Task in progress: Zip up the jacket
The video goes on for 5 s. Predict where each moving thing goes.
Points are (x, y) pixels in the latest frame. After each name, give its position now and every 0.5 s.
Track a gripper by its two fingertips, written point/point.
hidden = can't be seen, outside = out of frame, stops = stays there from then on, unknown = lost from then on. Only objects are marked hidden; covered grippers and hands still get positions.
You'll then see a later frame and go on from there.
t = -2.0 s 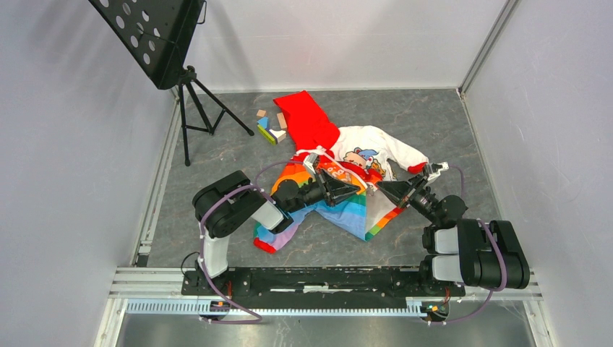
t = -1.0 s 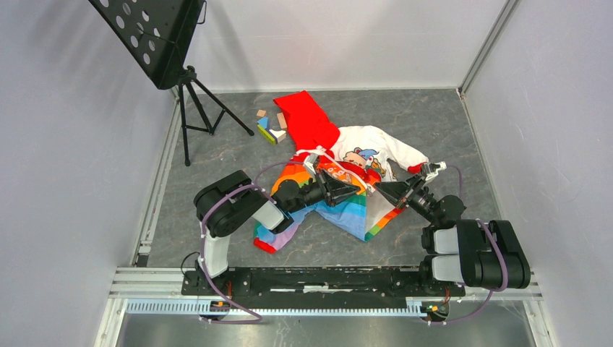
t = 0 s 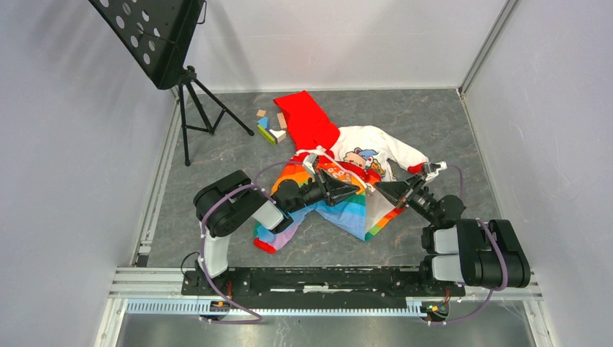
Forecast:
robot's left gripper: (360, 188)/(360, 188) (360, 188)/(360, 188) (363, 190)/(363, 190) (365, 195)/(365, 195) (367, 201)/(367, 201) (370, 208)/(370, 208) (374, 211)/(374, 211) (370, 220)/(370, 220) (371, 222)/(371, 222) (375, 216)/(375, 216) (371, 216)/(371, 216)
robot's right gripper: (375, 182)/(375, 182) (375, 183)/(375, 183) (374, 182)/(374, 182) (374, 183)/(374, 183) (371, 186)/(371, 186) (369, 195)/(369, 195) (369, 198)/(369, 198) (370, 206)/(370, 206) (369, 208)/(369, 208) (370, 202)/(370, 202) (371, 199)/(371, 199)

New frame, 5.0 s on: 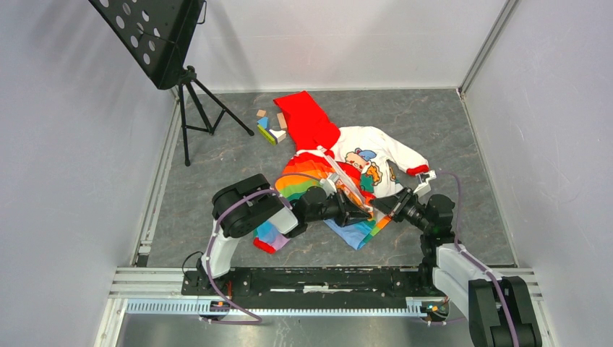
robot's left gripper: (371, 217)/(371, 217) (371, 210)/(371, 210) (372, 203)/(372, 203) (371, 208)/(371, 208) (370, 212)/(370, 212) (370, 209)/(370, 209) (369, 211)/(369, 211) (368, 220)/(368, 220) (364, 227)/(375, 223) (355, 225)/(369, 224) (350, 215)/(363, 214)
robot's right gripper: (371, 200)/(371, 200) (372, 192)/(372, 192) (371, 185)/(371, 185) (368, 191)/(368, 191) (367, 196)/(367, 196) (366, 195)/(366, 195) (367, 195)/(367, 195) (370, 205)/(370, 205) (371, 211)/(373, 213) (369, 213)/(380, 217) (371, 220)/(379, 222)

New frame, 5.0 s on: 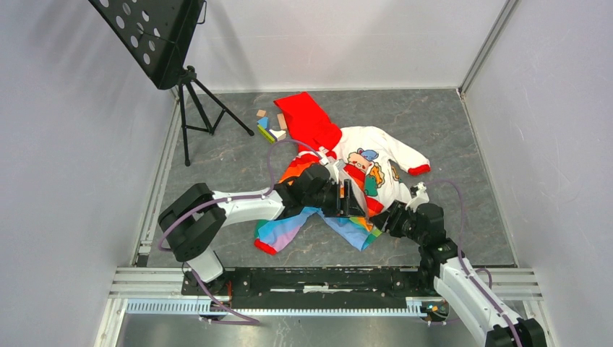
robot's left gripper: (350, 215)/(364, 215) (351, 214)/(364, 213) (352, 214)/(364, 213) (351, 213)/(364, 212) (363, 206)/(370, 206) (371, 209)/(375, 209) (367, 203)/(374, 203) (370, 209)/(377, 208) (378, 213)/(382, 210) (371, 211)/(374, 208) (368, 213)/(371, 211)

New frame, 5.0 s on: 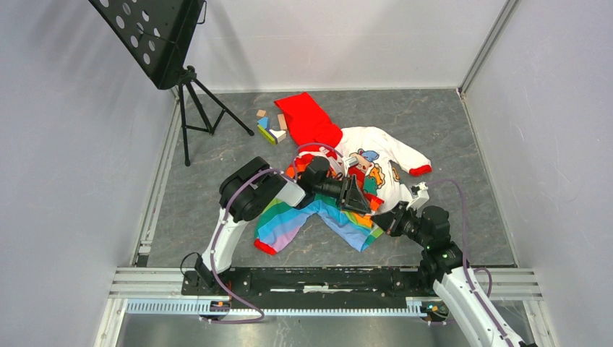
robot's left gripper: (368, 213)/(370, 212) (368, 213)/(368, 213) (366, 211)/(366, 211) (363, 210)/(363, 210) (362, 209)/(362, 209) (363, 209)/(363, 209) (363, 209)/(363, 209) (363, 209)/(363, 209) (361, 208)/(361, 208) (346, 195)/(346, 195) (322, 156)/(322, 156)
robot's right gripper: (372, 217)/(372, 217) (372, 217)/(372, 217) (372, 217)/(372, 217) (373, 213)/(373, 213) (368, 222)/(371, 221) (365, 219)/(371, 218) (365, 220)/(374, 219) (360, 217)/(366, 216) (367, 214)/(367, 214) (373, 204)/(373, 204) (386, 198)/(386, 198)

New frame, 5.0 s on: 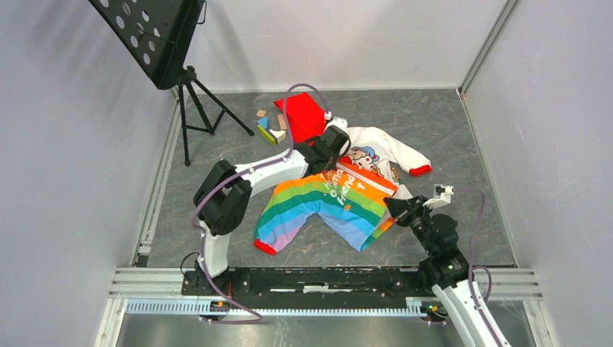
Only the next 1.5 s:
robot's left gripper: (326, 159)/(326, 159) (303, 139)/(303, 139) (312, 121)/(336, 128) (281, 100)/(302, 122)
robot's right gripper: (386, 199)/(386, 199) (390, 195)/(390, 195) (408, 192)/(434, 199) (487, 143)/(534, 147)

